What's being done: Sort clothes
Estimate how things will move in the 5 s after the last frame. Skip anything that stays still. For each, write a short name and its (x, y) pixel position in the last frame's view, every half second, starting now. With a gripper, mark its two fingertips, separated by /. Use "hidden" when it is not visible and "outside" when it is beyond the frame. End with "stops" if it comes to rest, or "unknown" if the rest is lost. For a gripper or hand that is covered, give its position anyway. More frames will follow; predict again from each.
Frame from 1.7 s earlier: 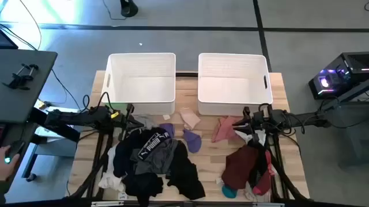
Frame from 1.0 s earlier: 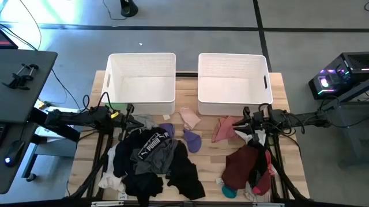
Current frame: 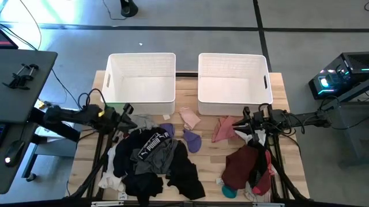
gray Puma boxer briefs: (155, 152) (155, 152) (155, 152) (155, 152) (158, 151) (171, 127) (156, 90) (146, 74) (149, 80) (150, 89) (153, 90)
robot's left gripper: (139, 126)/(139, 126) (157, 135)/(157, 135) (152, 144)/(152, 146) (157, 136)/(160, 144) (164, 138)/(165, 139) (161, 114)/(161, 114) (136, 61)/(136, 61) (131, 48)/(131, 48) (133, 58)/(136, 61) (141, 70)/(146, 78) (162, 123)/(161, 129)

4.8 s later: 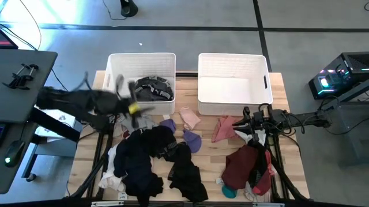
black underwear: (159, 140) (159, 140) (159, 140) (159, 140) (160, 140) (165, 139) (171, 128) (165, 90) (150, 75) (147, 86) (152, 89)
robot's left gripper: (156, 101)/(157, 108) (161, 151)/(160, 157) (161, 149)/(161, 155) (163, 139)/(164, 148) (164, 143)/(164, 146) (169, 140)/(169, 141) (175, 123)/(175, 123) (165, 73)/(165, 73) (147, 52)/(147, 52) (154, 78)/(154, 78) (158, 88)/(159, 90)

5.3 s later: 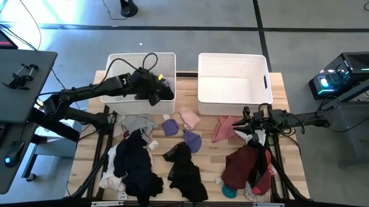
robot's left gripper: (157, 83)/(160, 88) (152, 66)/(155, 73) (154, 88)/(155, 93) (160, 111)/(160, 116) (162, 126)/(162, 130) (168, 138)/(168, 143) (164, 134)/(164, 138) stops
robot's right gripper: (233, 128)/(232, 125) (233, 128)/(232, 125) (233, 128)/(232, 125) (233, 128)/(232, 125) (233, 128)/(232, 125) (233, 128)/(232, 125) (248, 122)/(246, 120) (225, 132)/(225, 129) (242, 138)/(245, 131) (244, 136)/(245, 131) (242, 133)/(242, 133)

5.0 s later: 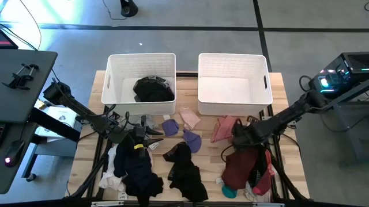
white sock: hidden (231, 120) (230, 102) (228, 89) (225, 93) stops
rose pink underwear: (226, 129) (226, 129) (226, 129) (226, 129) (226, 129) (226, 129) (226, 129) (226, 129) (225, 126) (221, 125) (203, 132)
robot's right gripper: (242, 133)/(242, 133) (231, 120)/(231, 120) (231, 79)/(231, 79) (233, 81)/(235, 78) (238, 81)/(243, 75) (231, 114)/(234, 107) (232, 138)/(233, 131) (227, 142)/(230, 132) (223, 127)/(229, 120) (223, 129)/(224, 127) (204, 132)/(204, 131)

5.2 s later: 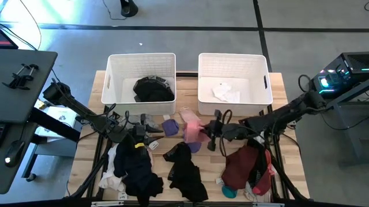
rose pink underwear: (195, 132) (199, 91) (219, 74) (225, 93) stops
navy boxer briefs: (133, 158) (133, 158) (133, 158) (133, 158) (133, 158) (133, 158) (133, 158) (133, 158) (134, 157) (144, 121) (147, 84)
robot's left gripper: (164, 132)/(164, 136) (164, 132)/(164, 136) (164, 132)/(164, 136) (164, 132)/(164, 136) (164, 132)/(164, 136) (163, 131)/(163, 135) (146, 151)/(146, 154) (140, 150)/(142, 154) (145, 150)/(146, 150) (156, 122)/(156, 122) (139, 68)/(139, 68)
robot's right gripper: (197, 127)/(197, 127) (204, 88)/(205, 88) (222, 70)/(223, 69) (232, 78)/(238, 74) (220, 100)/(225, 94) (199, 141)/(201, 134) (196, 143)/(198, 137) (195, 143)/(197, 136) (195, 141)/(197, 134) stops

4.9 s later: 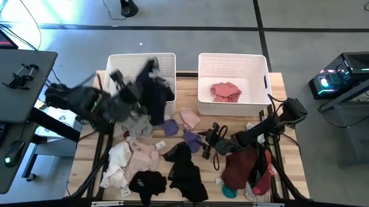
navy boxer briefs: (152, 92) (136, 63) (152, 83) (157, 88) stops
maroon underwear: (239, 167) (239, 167) (239, 167) (239, 167) (239, 167) (239, 167) (239, 167) (234, 162) (222, 149) (212, 138) (207, 138)
robot's left gripper: (145, 78)/(145, 78) (128, 50)/(128, 50) (154, 84)/(154, 84) (149, 74)/(154, 80) (156, 86)/(158, 93) (167, 128)/(166, 134) (173, 136)/(172, 142) (173, 137)/(173, 143) (174, 137)/(173, 143) (176, 141)/(175, 146) (189, 136)/(188, 141)
robot's right gripper: (195, 140)/(197, 134) (194, 135)/(197, 129) (194, 135)/(197, 129) (194, 135)/(197, 129) (194, 135)/(197, 129) (196, 147)/(198, 140) (239, 167)/(242, 161) (238, 164)/(240, 161) (225, 143)/(225, 143) (211, 134)/(211, 133) (203, 132)/(203, 132)

